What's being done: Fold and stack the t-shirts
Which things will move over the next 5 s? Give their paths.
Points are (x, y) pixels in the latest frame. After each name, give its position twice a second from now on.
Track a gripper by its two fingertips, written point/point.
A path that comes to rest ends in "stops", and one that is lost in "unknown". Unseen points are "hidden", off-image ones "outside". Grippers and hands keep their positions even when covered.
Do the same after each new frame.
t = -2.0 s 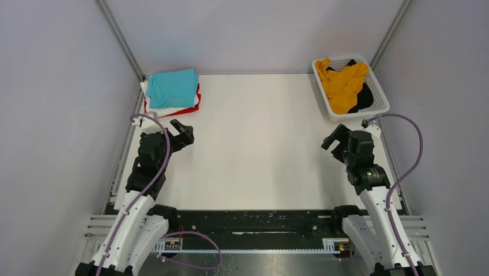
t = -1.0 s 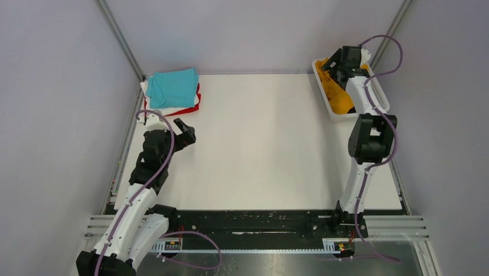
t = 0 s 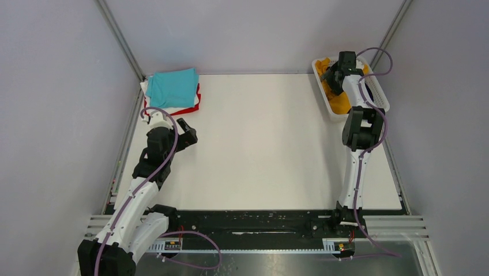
orange t-shirt: (342, 85) (341, 84) (339, 82) (332, 60) (247, 85) (250, 131) (251, 143) (251, 143) (251, 143) (251, 142) (247, 139)
robot's left gripper: (174, 138)/(194, 130) (174, 138)/(194, 130) (173, 137)/(193, 129) (172, 135)/(192, 127) (171, 140)/(190, 131) (179, 141)/(197, 132) (206, 158)/(223, 152) (219, 150)/(235, 145) (225, 147)/(237, 143) (234, 143)/(235, 143) (221, 128)/(221, 127)
robot's right gripper: (322, 80)/(332, 91) (326, 88)/(327, 90) (339, 67)/(339, 67) (340, 12)/(340, 12) (270, 47)/(271, 47) (294, 129)/(315, 131) (295, 152)/(314, 158) (298, 177)/(317, 183) (294, 178)/(311, 183) (290, 181)/(306, 183) (302, 177)/(302, 177)

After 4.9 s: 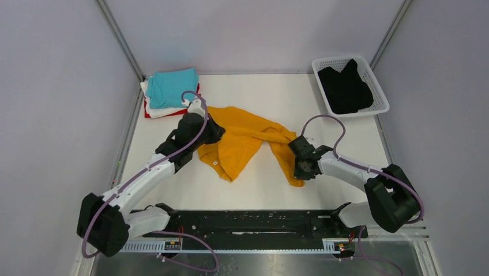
orange t-shirt: (248, 141) (236, 128) (233, 121) (253, 163) (251, 164) (251, 166) (251, 167) (251, 168) (251, 168) (251, 166) (250, 155)
robot's left gripper: (223, 130)/(224, 130) (193, 96)/(194, 96) (111, 79)/(111, 80) (120, 66)/(121, 66) (199, 81)/(199, 81) (207, 86)/(220, 85) (201, 95)/(222, 92) (216, 132)/(235, 127) (213, 135)/(231, 128) (217, 135)/(234, 127) (218, 117)/(235, 108)
robot's right gripper: (299, 178)/(299, 178) (326, 127)/(326, 127) (391, 96)/(391, 96) (396, 99)/(396, 99) (335, 120)/(335, 120) (309, 111)/(316, 111) (301, 113)/(323, 115) (289, 153)/(309, 158) (302, 163)/(321, 172) (285, 144)/(303, 151) (281, 127)/(298, 135)

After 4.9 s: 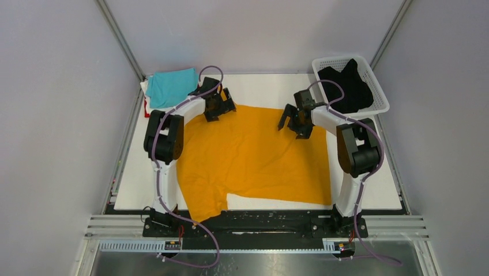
orange t-shirt: (250, 156) (251, 148) (251, 147) (251, 147) (251, 147) (251, 146) (251, 146) (253, 143) (258, 137) (257, 132) (256, 130)
robot's left gripper: (218, 119)/(235, 111) (213, 106)/(231, 100) (206, 142)/(226, 138) (194, 205)/(214, 199) (206, 208)/(208, 207) (206, 204)/(207, 204) (207, 197)/(208, 197) (211, 179)/(212, 179) (217, 142)/(218, 142) (213, 126)/(214, 125) (203, 120)/(221, 111)
robot's right gripper: (280, 129)/(297, 137) (285, 120)/(303, 127) (300, 138)/(319, 145) (301, 139)/(321, 146) (306, 139)/(325, 148) (313, 174)/(330, 188) (313, 179)/(324, 191) (319, 184)/(319, 184) (319, 164)/(319, 164) (320, 150)/(320, 150) (319, 132)/(336, 145)

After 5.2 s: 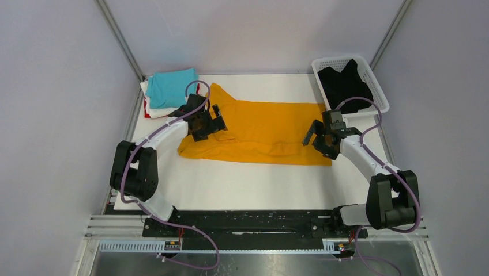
robot's left gripper: (208, 137)/(227, 129) (222, 135)/(239, 127) (231, 100)/(248, 92) (218, 140)/(235, 132) (231, 112)/(247, 103) (223, 122)/(240, 114) (222, 126)/(239, 119) (227, 118)/(243, 109) (231, 111)/(247, 102) (236, 105)/(251, 98) (225, 115)/(242, 108)
robot's right gripper: (305, 144)/(324, 154) (301, 146)/(319, 155) (303, 146)/(322, 154) (303, 147)/(322, 155) (303, 148)/(322, 156) (299, 148)/(319, 155) (292, 140)/(310, 148) stops

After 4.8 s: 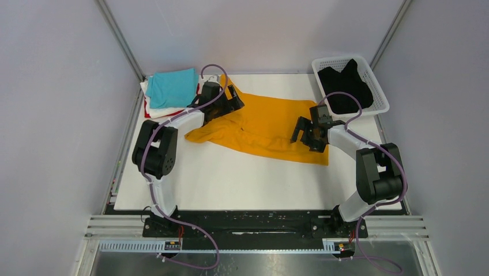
orange t-shirt: (260, 124) (260, 124) (260, 124) (260, 124) (260, 124) (259, 125) (258, 129) (255, 150) (253, 162) stops
robot's left gripper: (226, 111)/(243, 104) (222, 118)/(239, 110) (225, 114)/(241, 106) (227, 110)/(243, 101) (232, 107)/(247, 98) (219, 116)/(237, 109) (209, 139)/(226, 131) (205, 170)/(225, 162) (198, 186)/(218, 177) (195, 127)/(214, 117) (205, 109)/(222, 105)
robot's right gripper: (291, 141)/(310, 149) (291, 141)/(310, 149) (291, 142)/(310, 149) (291, 142)/(310, 149) (292, 142)/(310, 149) (290, 143)/(308, 150) (289, 148)/(307, 155) (295, 168)/(314, 176) (297, 174)/(317, 182) (300, 151)/(320, 157) (302, 153)/(322, 159)

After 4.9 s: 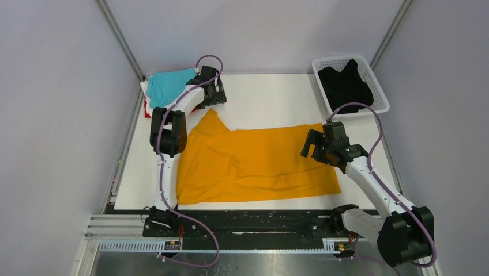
orange t-shirt: (253, 164) (253, 164) (253, 164) (253, 164) (253, 164) (253, 164) (254, 165) (255, 168) (256, 172) stops
robot's left gripper: (204, 108)/(221, 103) (208, 114)/(213, 113) (211, 118)/(211, 118) (211, 119)/(211, 119) (210, 121)/(211, 121) (209, 118)/(210, 118) (210, 124)/(210, 123) (209, 136)/(210, 136) (203, 149)/(203, 149) (200, 165)/(200, 165) (195, 187)/(215, 181)
robot's right gripper: (302, 153)/(322, 159) (303, 153)/(324, 159) (295, 114)/(313, 106) (303, 125)/(313, 112) (308, 132)/(314, 121) (310, 130)/(311, 129) (308, 132)/(308, 132) (309, 142)/(309, 142) (314, 151)/(314, 150) (320, 158)/(320, 156) (316, 163)/(329, 144)

